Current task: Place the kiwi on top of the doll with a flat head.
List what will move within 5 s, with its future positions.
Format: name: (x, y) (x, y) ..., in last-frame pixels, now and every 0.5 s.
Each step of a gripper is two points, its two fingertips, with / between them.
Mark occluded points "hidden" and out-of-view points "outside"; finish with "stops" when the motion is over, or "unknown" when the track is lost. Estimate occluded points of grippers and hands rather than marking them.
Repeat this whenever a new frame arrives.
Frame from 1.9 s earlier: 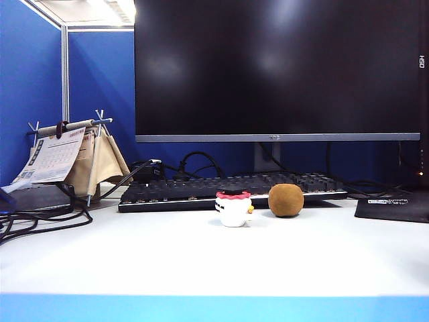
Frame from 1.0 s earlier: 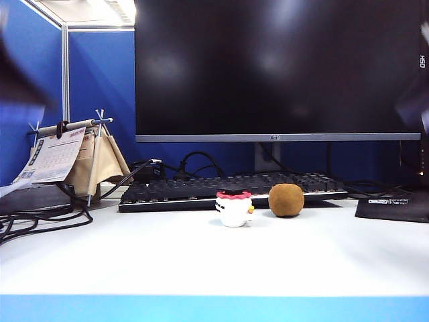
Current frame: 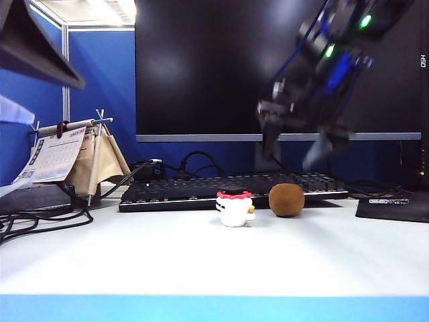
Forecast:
brown kiwi: (286, 200) (286, 200) (286, 200) (284, 200) (280, 167) (256, 92) (241, 102) (233, 141) (241, 161) (245, 163) (241, 163)
robot's left gripper: (31, 116)/(78, 84) (36, 122)/(81, 87) (34, 130)/(78, 96) (22, 154)/(68, 122) (20, 157)/(66, 126) (20, 156)/(66, 125) (18, 156)/(65, 126) (18, 156)/(65, 125) (17, 159)/(65, 127) (16, 164)/(63, 131) (20, 156)/(67, 123)
robot's right gripper: (264, 154)/(304, 162) (261, 212)/(305, 216) (261, 211)/(304, 215) (266, 208)/(291, 210) (266, 190)/(288, 192) (240, 94)/(261, 102) (227, 107)/(250, 115) (216, 141)/(238, 146) (226, 174)/(249, 177) (227, 170)/(249, 174) (226, 169)/(247, 174)

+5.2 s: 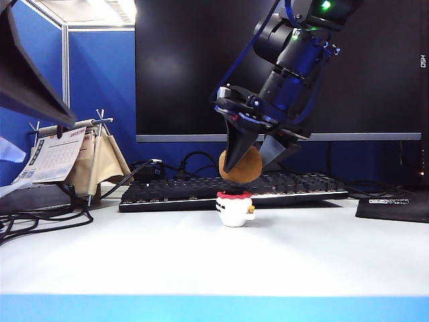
brown kiwi: (241, 164) (232, 166) (228, 167) (231, 164) (235, 162) (236, 167) (236, 170) stops
robot's left gripper: (21, 155)/(68, 121) (21, 155)/(68, 121) (19, 154)/(67, 122) (23, 144)/(71, 111) (23, 144)/(71, 112) (19, 151)/(68, 119) (19, 155)/(66, 124) (19, 156)/(66, 124) (13, 147)/(17, 146) (8, 180)/(9, 180) outside
robot's right gripper: (227, 171)/(249, 176) (218, 177)/(239, 183) (215, 175)/(237, 181) (220, 170)/(241, 176) (221, 169)/(243, 174) (223, 177)/(244, 182) (220, 179)/(250, 186) (221, 144)/(252, 152) (296, 3)/(312, 9) (427, 56)/outside outside

